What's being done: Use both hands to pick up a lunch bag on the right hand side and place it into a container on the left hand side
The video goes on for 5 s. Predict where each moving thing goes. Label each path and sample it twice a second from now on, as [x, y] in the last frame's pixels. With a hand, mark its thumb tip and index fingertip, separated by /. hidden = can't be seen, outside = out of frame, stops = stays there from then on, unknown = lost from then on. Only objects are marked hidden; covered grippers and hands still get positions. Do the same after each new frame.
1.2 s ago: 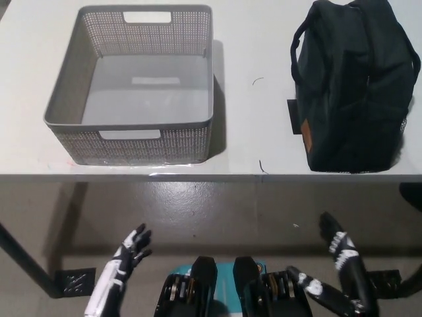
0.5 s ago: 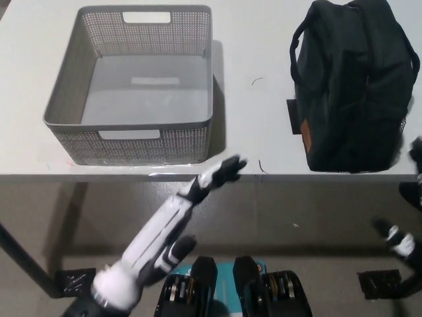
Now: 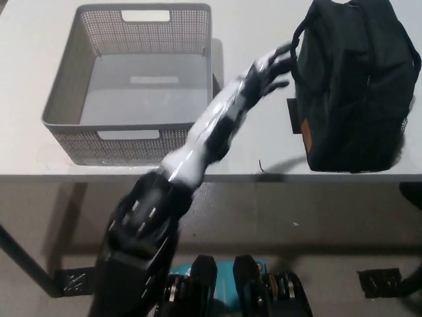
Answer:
black lunch bag: [356, 85] [356, 85] [356, 85] [355, 82] [349, 78] [338, 75] [346, 76] [361, 61] [344, 26] [262, 4] [150, 4]
left hand: [253, 78]/[291, 44] [291, 0]/[310, 0] [278, 0]/[288, 0] [275, 18]/[278, 33] [293, 55]/[291, 68] [304, 71]/[299, 80] [322, 64]/[313, 72] [349, 39]/[338, 44] [364, 11]/[353, 11] outside outside
right hand: outside outside outside [390, 57]/[414, 36] [374, 63]/[406, 43] [349, 64]/[388, 46] [351, 62]/[396, 46] [374, 42]/[416, 31] [389, 14]/[421, 7] outside outside

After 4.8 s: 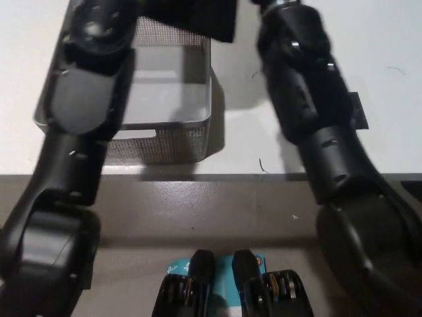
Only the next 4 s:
black lunch bag: [188, 1] [127, 10] [141, 27] [161, 50] [148, 61] [151, 61] stops
left hand: outside outside outside [99, 9]/[101, 13] [53, 23]/[72, 26] [69, 76]/[100, 64] [87, 204]/[125, 181] [99, 266]/[127, 251] [98, 275]/[120, 260]
right hand: outside outside [146, 11]/[189, 0] [216, 50]/[255, 17] [310, 106]/[334, 53] [320, 166]/[352, 98] [302, 240]/[327, 174] [282, 285]/[312, 242] [275, 274]/[302, 233]

